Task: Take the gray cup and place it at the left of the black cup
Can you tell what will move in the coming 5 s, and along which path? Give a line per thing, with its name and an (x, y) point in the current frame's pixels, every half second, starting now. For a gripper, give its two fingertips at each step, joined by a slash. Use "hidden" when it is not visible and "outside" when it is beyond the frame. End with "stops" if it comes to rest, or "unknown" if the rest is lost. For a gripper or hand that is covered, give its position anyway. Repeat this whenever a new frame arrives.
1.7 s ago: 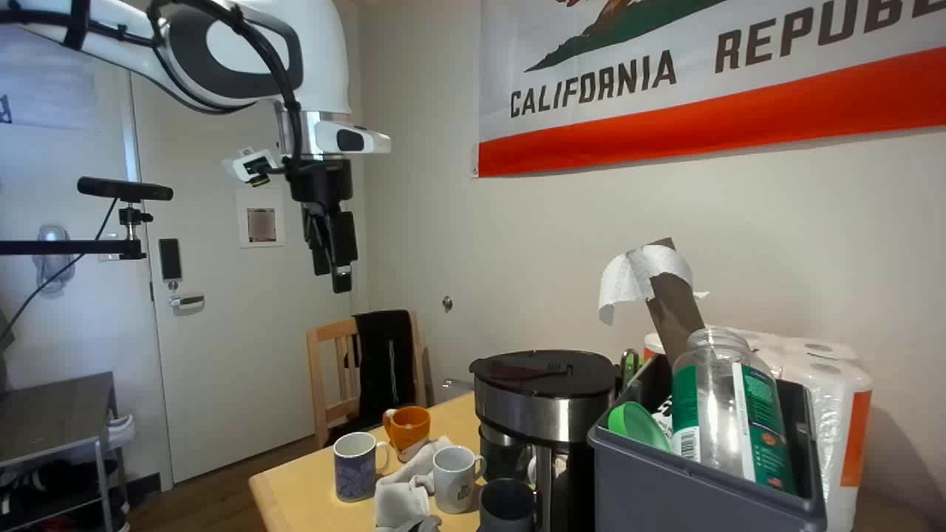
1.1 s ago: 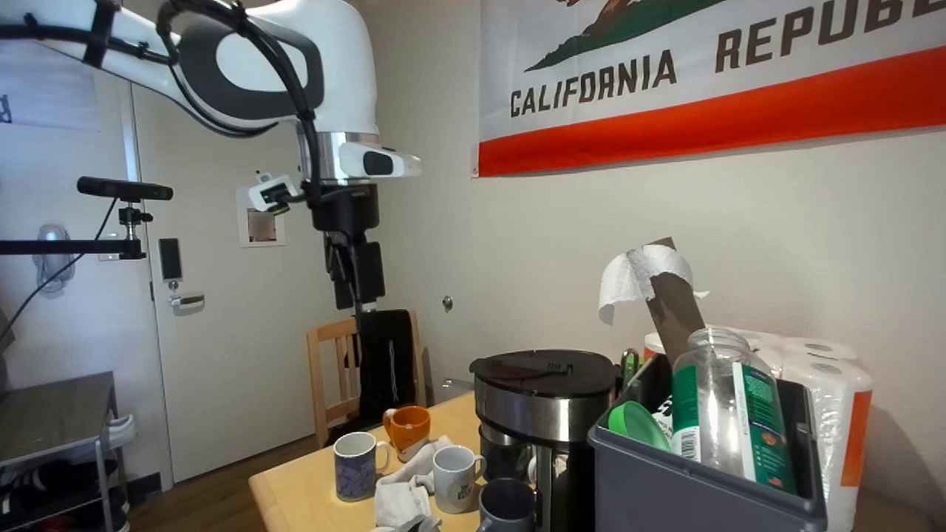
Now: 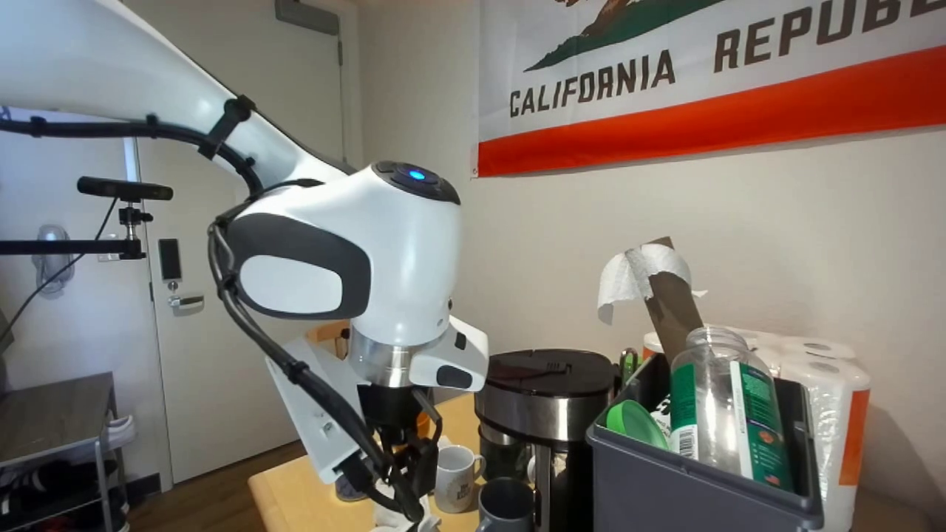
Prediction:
gray cup: (507, 510) (507, 510) (507, 510) (507, 510) hidden hidden hidden hidden hidden (478, 519) (437, 499)
gripper: (404, 498)/(368, 441) (405, 502)/(369, 443) outside/(392, 485) outside/(418, 520) outside/(447, 519) outside/(453, 522) outside outside outside outside outside

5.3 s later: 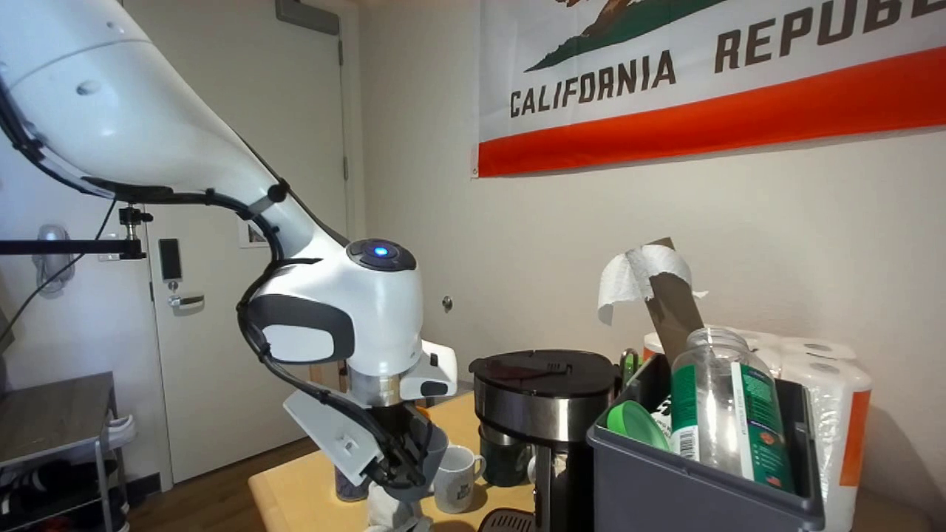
gray cup: (415, 463) (389, 409) (394, 385) (407, 382) (429, 383) (445, 388) (455, 398) (460, 406) stops
gripper: (394, 477)/(387, 470) (368, 424)/(361, 418) (370, 401)/(363, 397) (387, 387)/(381, 384) (413, 382)/(406, 379) (437, 395)/(431, 393) (444, 407)/(438, 405) (450, 408)/(444, 407) (455, 419)/(449, 418) (468, 418)/(447, 418) (470, 413)/(436, 411)

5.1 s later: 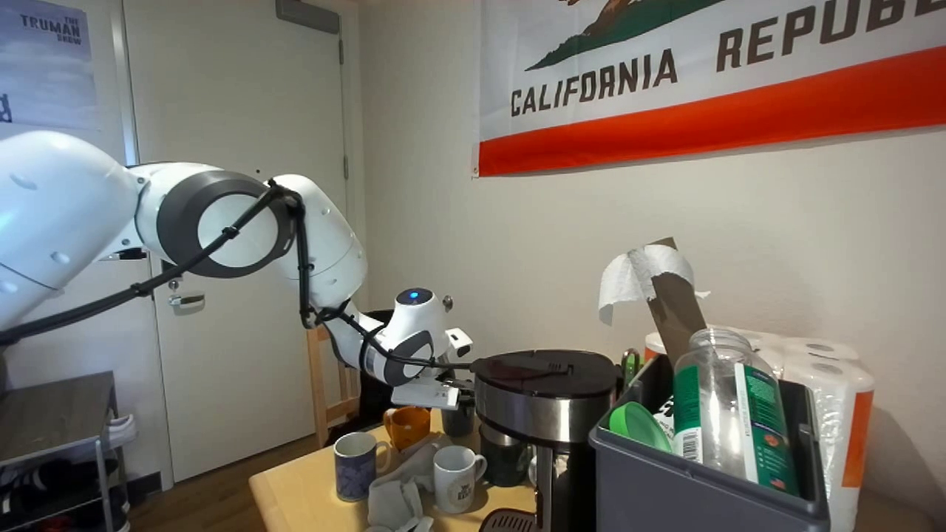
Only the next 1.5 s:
gripper: (467, 413)/(432, 410) (462, 400)/(427, 396) (461, 364)/(426, 360) (478, 325)/(441, 319)

